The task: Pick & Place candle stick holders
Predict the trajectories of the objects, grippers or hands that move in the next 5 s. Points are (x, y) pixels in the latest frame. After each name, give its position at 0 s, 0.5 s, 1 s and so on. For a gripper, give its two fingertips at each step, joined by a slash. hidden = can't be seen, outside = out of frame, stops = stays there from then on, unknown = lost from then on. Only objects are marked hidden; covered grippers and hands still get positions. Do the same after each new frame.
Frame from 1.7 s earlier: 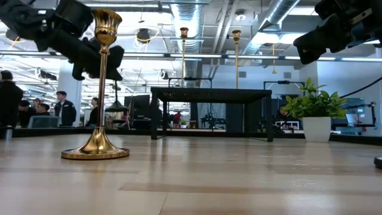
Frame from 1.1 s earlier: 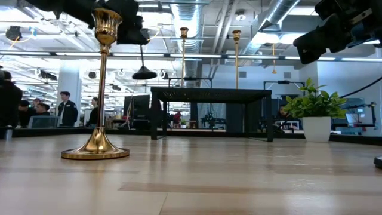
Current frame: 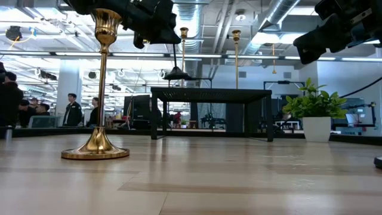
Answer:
black candlestick holder: (175, 51) (175, 52) (175, 53) (175, 54) (175, 57) (176, 60) stops
robot's left gripper: (177, 40)/(178, 40) (183, 39)/(184, 38) (186, 34)/(186, 34) (180, 45)/(180, 45) (178, 49)/(179, 49) (180, 53)/(180, 53) (182, 58)/(182, 58) (179, 58)/(182, 57) (177, 53)/(183, 50) (175, 53)/(185, 50) (166, 35)/(174, 29)

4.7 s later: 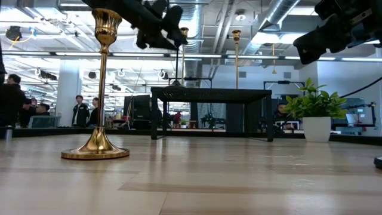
robot's left gripper: (175, 48)/(184, 44) (159, 26)/(164, 18) (145, 36)/(143, 29) (129, 34)/(129, 34) (100, 29)/(100, 29) (69, 50)/(69, 50) (64, 73)/(63, 73) (62, 74)/(61, 74) (81, 69)/(67, 67) (105, 78)/(73, 70) (112, 75)/(75, 65)
robot's right gripper: (295, 43)/(295, 43) (296, 45)/(296, 45) (295, 44)/(295, 44) (294, 41)/(294, 41) (290, 38)/(290, 38) (288, 32)/(288, 32) (288, 32)/(288, 32) (284, 36)/(284, 36) stops

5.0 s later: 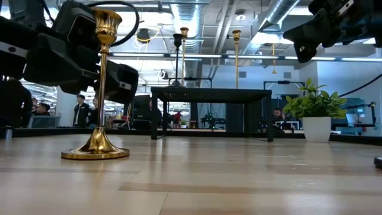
gold candlestick holder: (101, 85) (101, 85) (104, 85) (131, 71) (164, 55) (196, 38) (199, 34) (201, 31) stops
robot's left gripper: (112, 75)/(75, 65) (117, 62)/(93, 54) (112, 61)/(107, 60) (139, 48)/(138, 47) (194, 19)/(193, 19) (201, 26)/(201, 26) (204, 18)/(204, 17) stops
robot's right gripper: (285, 36)/(285, 36) (285, 36)/(285, 36) (285, 37)/(285, 37) (286, 41)/(286, 41) (291, 39)/(291, 39) (282, 32)/(282, 32) (254, 39)/(250, 43) (226, 39)/(221, 48) (205, 39)/(201, 46) (201, 39)/(200, 42) (200, 38)/(200, 38)

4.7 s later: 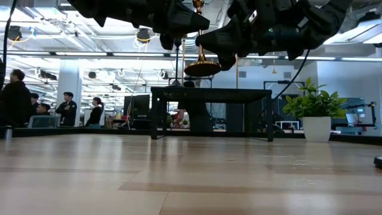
gold candlestick holder: (201, 31) (200, 31) (200, 32) (209, 30) (219, 28) (217, 42) (214, 53) (214, 56) (214, 58) stops
robot's left gripper: (205, 20)/(205, 19) (205, 20)/(205, 19) (205, 22)/(205, 19) (204, 23)/(205, 18) (182, 8)/(181, 0) outside outside stops
robot's right gripper: (201, 40)/(200, 40) (200, 38)/(200, 38) (200, 36)/(200, 36) (203, 38)/(203, 38) (221, 37)/(221, 37) (216, 49)/(216, 49) (210, 58)/(210, 58) (213, 63)/(213, 63) (212, 63)/(212, 63) (213, 65)/(213, 65) (213, 67)/(213, 67)

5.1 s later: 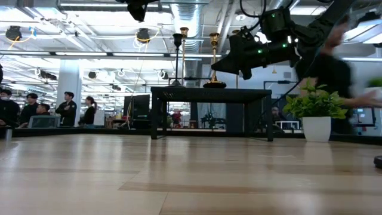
gold candlestick holder: (214, 61) (214, 61) (207, 64) (205, 63) (206, 65) stops
robot's left gripper: outside outside outside outside outside outside outside outside (184, 28)/(184, 28) (200, 43)/(200, 43) (206, 64)/(206, 64)
robot's right gripper: (213, 67)/(213, 67) (213, 67)/(213, 67) (205, 72)/(205, 72) (204, 71)/(204, 71) (204, 77)/(204, 78) (207, 78)/(208, 78) (209, 72)/(211, 73) (234, 55)/(234, 55) (257, 27)/(257, 27) (272, 41)/(272, 41) (274, 32)/(274, 32)

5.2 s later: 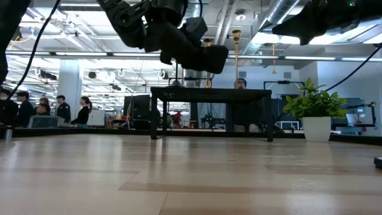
robot's left gripper: (208, 65)/(208, 65) (199, 64)/(199, 64) (204, 64)/(204, 64) (209, 60)/(209, 60) (210, 59)/(210, 59) (201, 69)/(201, 69) (206, 68)/(206, 68) (209, 67)/(209, 67) (204, 67)/(204, 67) (204, 58)/(204, 58) (198, 29)/(198, 29)

